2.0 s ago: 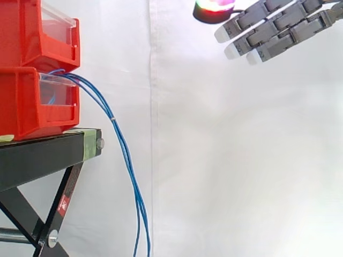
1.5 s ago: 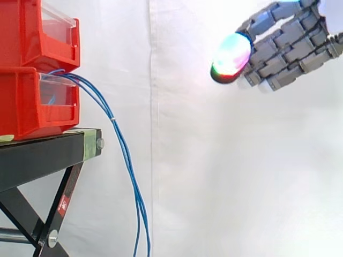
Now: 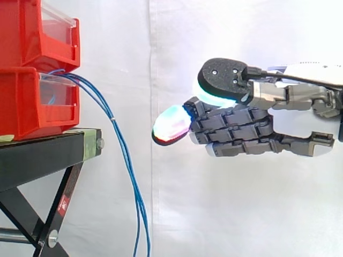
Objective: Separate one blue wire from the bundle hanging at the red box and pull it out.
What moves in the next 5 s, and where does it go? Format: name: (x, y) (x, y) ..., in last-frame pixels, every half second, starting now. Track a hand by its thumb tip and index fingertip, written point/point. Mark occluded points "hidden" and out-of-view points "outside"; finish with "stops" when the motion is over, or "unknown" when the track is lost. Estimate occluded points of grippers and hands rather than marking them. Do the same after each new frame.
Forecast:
five-fingered robot hand: (200, 89)/(159, 134) (186, 113)/(156, 146) (166, 132)/(146, 158) (138, 144)/(123, 170) (114, 142)/(110, 178) (110, 149)/(107, 193) (111, 149)/(107, 195) (117, 139)/(115, 182) (121, 128)/(120, 169) (119, 119)/(118, 159) (117, 110)/(116, 148)

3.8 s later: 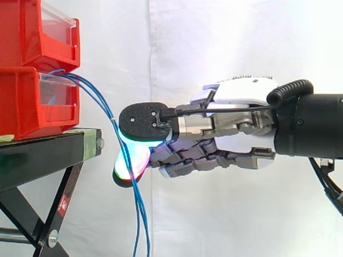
five-fingered robot hand: (122, 131)/(121, 173) (120, 122)/(119, 163) (118, 113)/(117, 152) (116, 107)/(114, 144) (112, 109)/(112, 145) (109, 112)/(110, 145) (107, 114)/(108, 146) (107, 115)/(109, 145) (101, 114)/(104, 143) (95, 112)/(98, 139) (94, 109)/(96, 135)

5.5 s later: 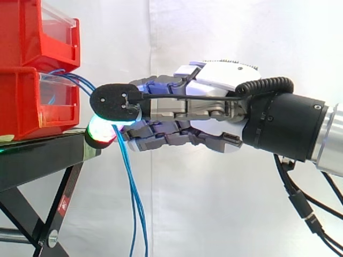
blue wire bundle: (124, 151) (126, 150) (127, 152) (135, 151) (143, 150) (152, 150) (152, 149) (155, 149) (162, 147) (184, 142) (209, 136)
five-fingered robot hand: (93, 111)/(94, 136) (99, 104)/(92, 134) (106, 116)/(95, 148) (111, 110)/(97, 140) (117, 104)/(100, 132) (123, 97)/(102, 123) (124, 100)/(103, 128) (127, 101)/(108, 127) (132, 101)/(115, 127) (139, 90)/(124, 117) (145, 76)/(133, 104)

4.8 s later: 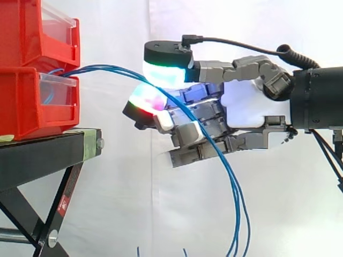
blue wire bundle: (206, 135) (214, 137) (215, 135) (216, 136) (217, 137) (213, 136) (213, 136) (213, 136) (210, 138) stops
five-fingered robot hand: (146, 72)/(133, 101) (144, 81)/(133, 109) (143, 77)/(131, 104) (144, 80)/(133, 106) (145, 84)/(134, 108) (146, 94)/(133, 107) (146, 72)/(133, 107) (145, 75)/(134, 107) (145, 81)/(133, 106) (146, 89)/(132, 104) (145, 82)/(131, 104)

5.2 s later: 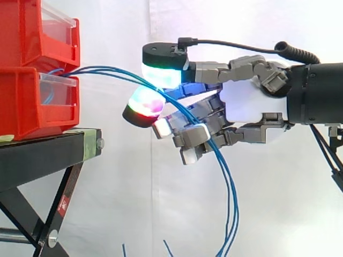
five-fingered robot hand: (145, 74)/(131, 104) (145, 77)/(132, 105) (145, 75)/(132, 105) (144, 80)/(132, 106) (144, 83)/(131, 105) (145, 86)/(130, 104) (145, 84)/(130, 103) (145, 85)/(131, 104) (146, 69)/(131, 104) (145, 81)/(131, 105) (146, 90)/(132, 104)

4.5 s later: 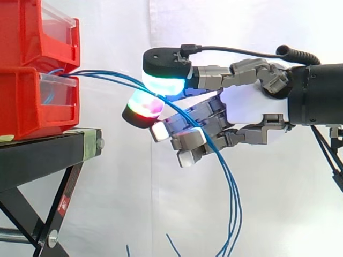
blue wire bundle: (208, 139) (204, 138) (199, 137) (198, 137) (199, 137) (205, 136) (205, 136) (196, 136) (211, 136) (218, 135) (223, 132)
five-fingered robot hand: (145, 81)/(131, 105) (146, 90)/(132, 104) (147, 100)/(132, 102) (146, 72)/(135, 100) (146, 78)/(135, 101) (145, 81)/(135, 102) stops

